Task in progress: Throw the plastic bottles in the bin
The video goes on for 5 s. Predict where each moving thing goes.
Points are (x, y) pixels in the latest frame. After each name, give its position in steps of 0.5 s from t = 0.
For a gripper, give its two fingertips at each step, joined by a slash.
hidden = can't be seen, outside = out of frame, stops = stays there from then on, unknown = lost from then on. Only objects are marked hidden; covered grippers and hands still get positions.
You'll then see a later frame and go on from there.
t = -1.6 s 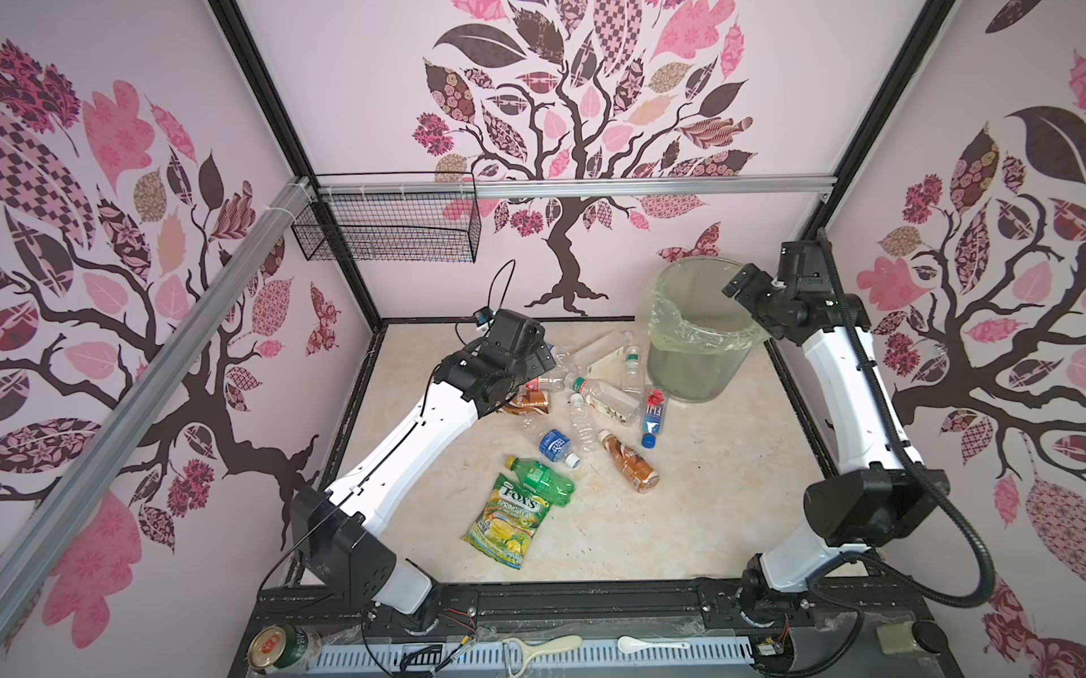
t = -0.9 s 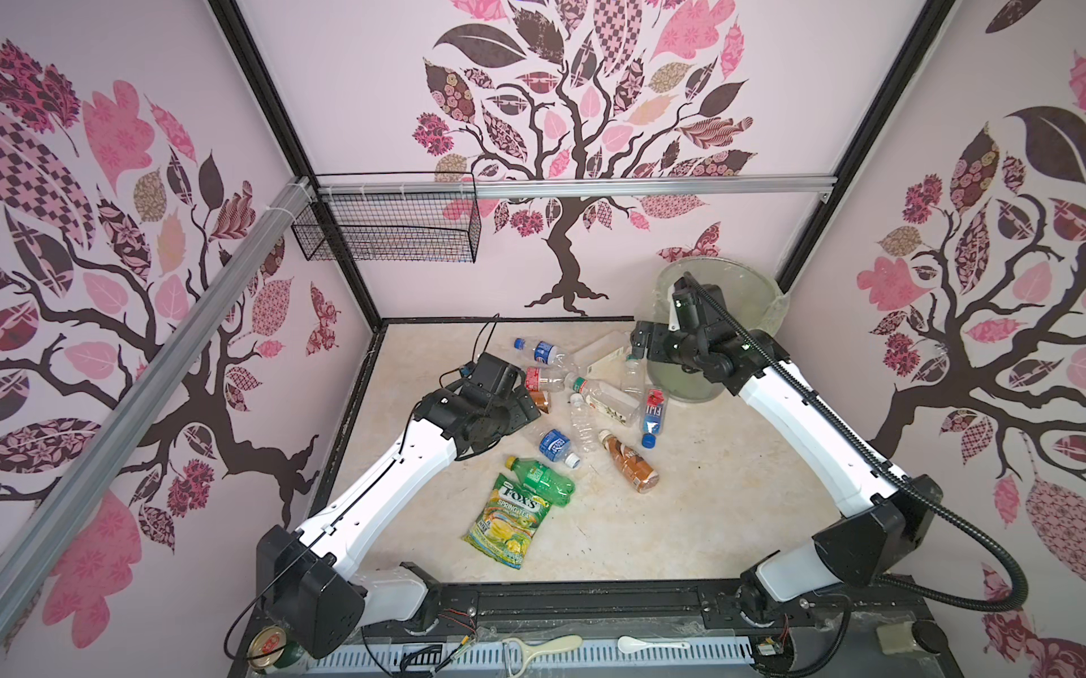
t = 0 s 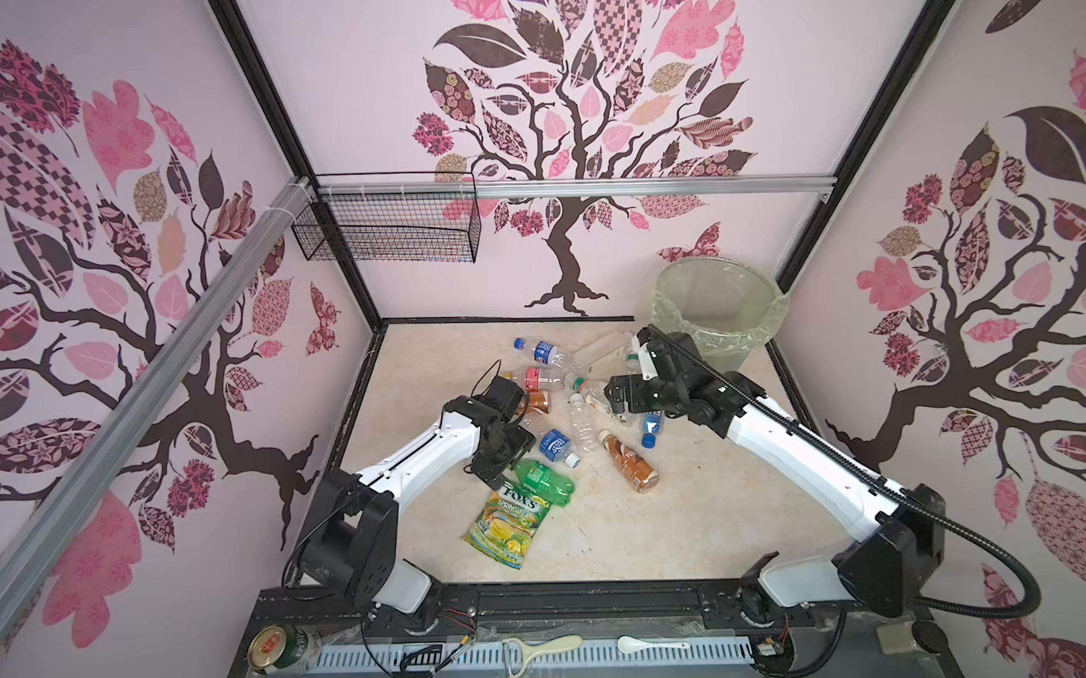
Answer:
green soda bottle: (541, 480) (541, 480) (541, 480) (541, 480) (542, 475) (552, 431) (574, 339) (596, 341) (604, 334) (623, 320) (738, 192)
robot's left gripper: (503, 482)/(528, 452) (504, 473)/(521, 448) (508, 471)/(522, 452) (509, 472)/(521, 457) (510, 470)/(519, 460) (513, 419)/(523, 410) (546, 314)/(557, 305) (574, 311)/(585, 305) (572, 312)/(584, 305) (526, 320)/(551, 283) (523, 330)/(546, 290)
robot's right gripper: (605, 392)/(645, 388) (607, 395)/(648, 390) (607, 395)/(648, 390) (610, 392)/(651, 386) (611, 391)/(652, 386) (601, 374)/(640, 369) (580, 368)/(613, 363) (585, 349)/(621, 341) (585, 350)/(604, 345) (614, 327)/(633, 326) (714, 204)/(744, 206)

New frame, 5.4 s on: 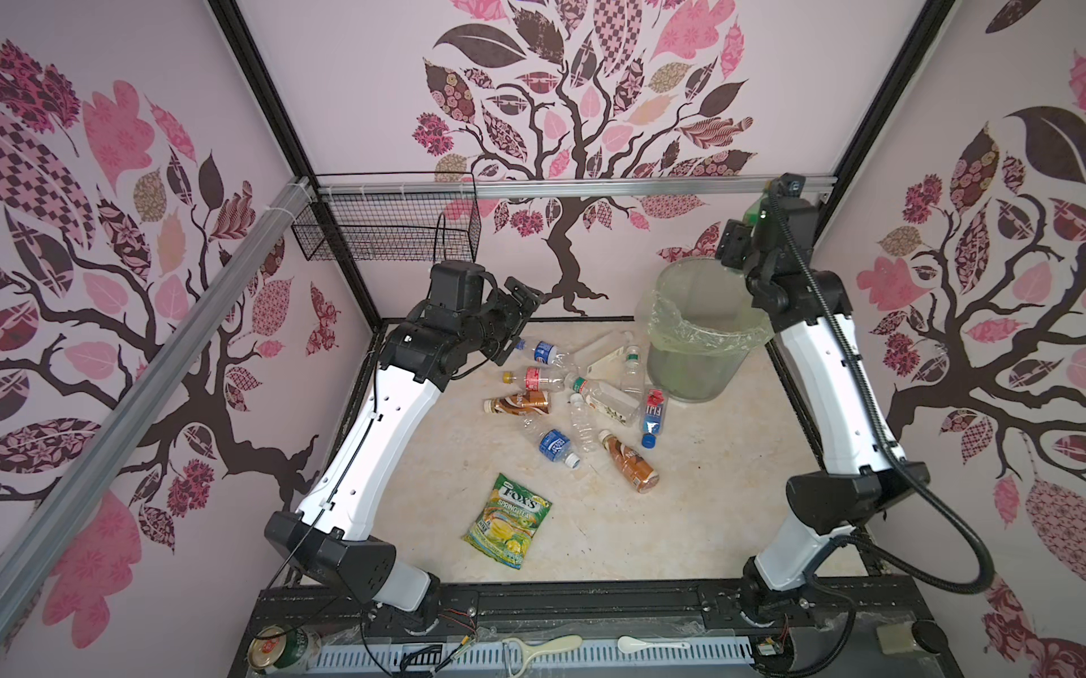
green soda bottle: (760, 220) (706, 327) hidden hidden hidden hidden hidden hidden hidden hidden hidden
blue-label bottle with white cap: (548, 441) (548, 441) (548, 441) (548, 441) (548, 441) (548, 441) (546, 442) (545, 441) (555, 397) (570, 371) (575, 364)
robot's left gripper: (519, 336)/(543, 296) (515, 341)/(543, 304) (497, 351)/(533, 319) (494, 424)/(532, 399) (518, 452)/(553, 429) (527, 445)/(553, 426) (528, 447)/(552, 431) (529, 446)/(548, 433) (543, 399)/(562, 383) (563, 369)/(582, 352) (568, 369)/(587, 351)
robot's right gripper: (730, 228)/(775, 237) (721, 233)/(774, 247) (653, 281)/(703, 286) (620, 371)/(663, 368) (612, 396)/(654, 392) (616, 397)/(658, 393) (615, 398)/(657, 393) (612, 399)/(653, 395) (593, 399)/(629, 400) (582, 389)/(615, 390) (574, 377)/(604, 377)

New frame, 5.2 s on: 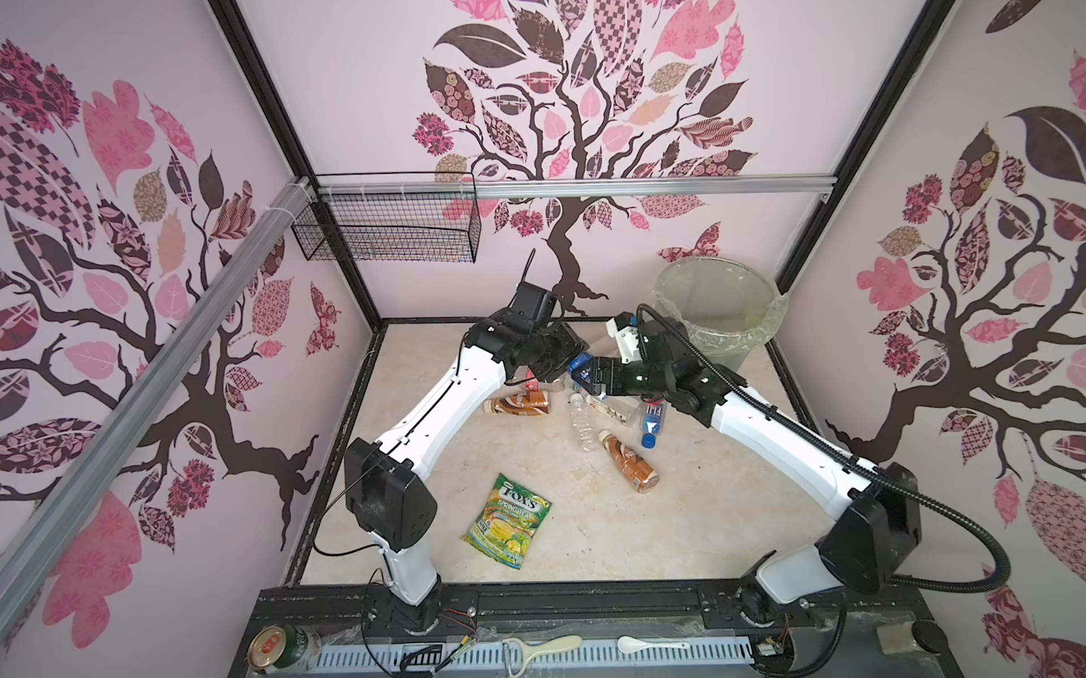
blue-label bottle with white cap: (575, 363) (576, 362) (581, 360) (614, 317) (688, 231) (735, 275) hidden hidden hidden hidden hidden
robot's left gripper: (568, 365)/(586, 347) (570, 363)/(587, 344) (567, 364)/(589, 341) (545, 341)/(573, 306) (560, 308)/(590, 274) (562, 307)/(592, 274) (548, 312)/(578, 279) (491, 365)/(523, 336) (462, 402)/(483, 368) (481, 418)/(501, 386) (489, 419)/(503, 388)
robot's right gripper: (572, 375)/(600, 376) (572, 375)/(592, 376) (572, 375)/(591, 376) (596, 351)/(616, 354) (677, 224)/(707, 229) (731, 252)/(772, 270) (722, 228)/(759, 256) (617, 287)/(660, 298) (560, 341)/(603, 336) (549, 360)/(590, 353) (549, 363)/(590, 354)

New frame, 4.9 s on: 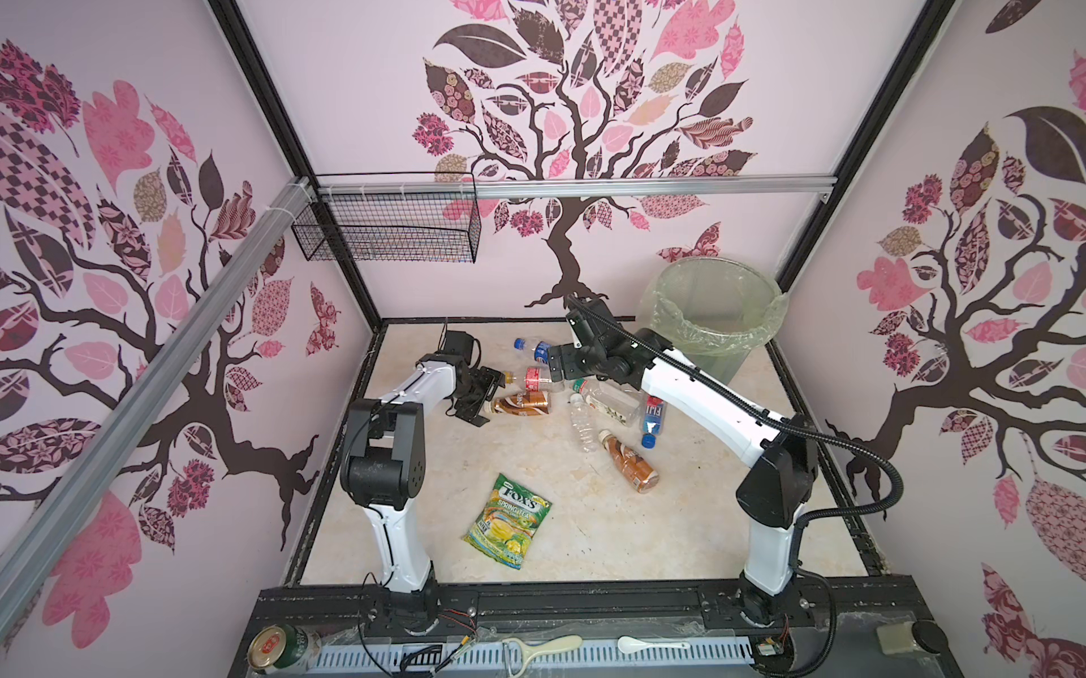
brown coffee bottle: (519, 403) (519, 403) (520, 408) (540, 400) (572, 380) (577, 376) (578, 369) (585, 357) (629, 303) (716, 218) (744, 229)
robot's left gripper: (488, 419)/(503, 387) (492, 418)/(503, 394) (496, 415)/(503, 402) (513, 385)/(522, 373) (545, 364)/(557, 352) (554, 360)/(567, 350) (555, 350)/(569, 338) (548, 349)/(568, 332) (532, 317)/(563, 285) (564, 295)/(595, 263) (570, 292)/(600, 260)
robot's right gripper: (549, 363)/(590, 354) (553, 368)/(594, 359) (563, 368)/(604, 359) (580, 362)/(621, 357) (590, 378)/(628, 371) (572, 382)/(603, 377) (567, 388)/(590, 384) (571, 379)/(589, 376) (606, 334)/(627, 332) (699, 225)/(731, 227) (734, 252)/(780, 263)

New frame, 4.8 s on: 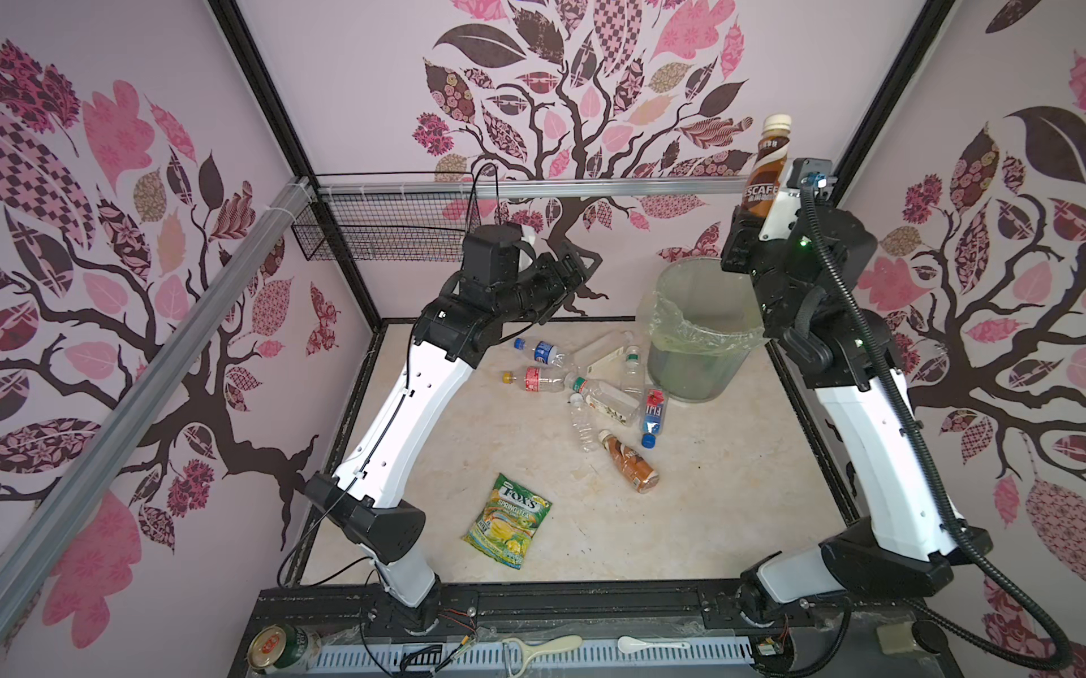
brown coffee bottle: (764, 181) (714, 301) hidden hidden hidden hidden hidden hidden hidden hidden hidden
red-label bottle with yellow cap: (536, 380) (536, 380) (536, 380) (536, 380) (536, 380) (536, 380) (536, 380) (536, 380) (535, 387) (537, 401) (540, 412)
robot's left gripper: (569, 291)/(599, 259) (570, 304)/(600, 272) (555, 314)/(590, 289) (494, 340)/(540, 338) (479, 353)/(523, 357) (489, 356)/(524, 340) (517, 382)/(538, 352) (522, 387)/(537, 360) (511, 397)/(524, 373) (514, 404)/(525, 387) (523, 390)/(538, 375)
robot's right gripper: (736, 210)/(771, 214) (719, 247)/(767, 264) (666, 273)/(710, 288) (634, 312)/(677, 322) (621, 316)/(663, 325) (612, 327)/(654, 334) (611, 347)/(652, 352) (618, 343)/(660, 348) (622, 341)/(664, 347) (631, 343)/(675, 348) (622, 374)/(661, 378)

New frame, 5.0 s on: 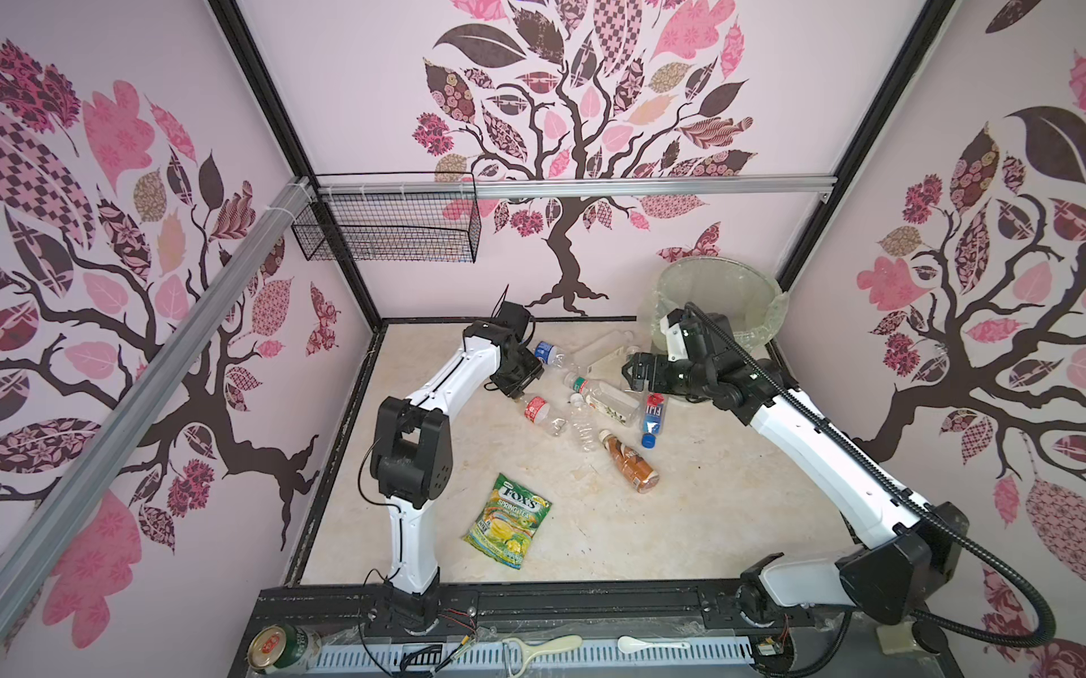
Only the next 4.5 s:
robot's left gripper: (522, 392)/(537, 378) (510, 405)/(536, 387) (515, 421)/(543, 400) (519, 421)/(542, 404) (522, 422)/(542, 410) (515, 410)/(536, 396) (511, 418)/(532, 404) (518, 417)/(539, 402) (521, 412)/(542, 396) (518, 407)/(546, 383)
robot's right gripper: (622, 371)/(662, 375) (619, 379)/(658, 384) (623, 385)/(662, 391) (622, 384)/(662, 390) (617, 392)/(656, 399) (588, 403)/(621, 407) (555, 411)/(582, 410) (539, 420)/(563, 416) (529, 428)/(549, 424) (531, 423)/(547, 420)

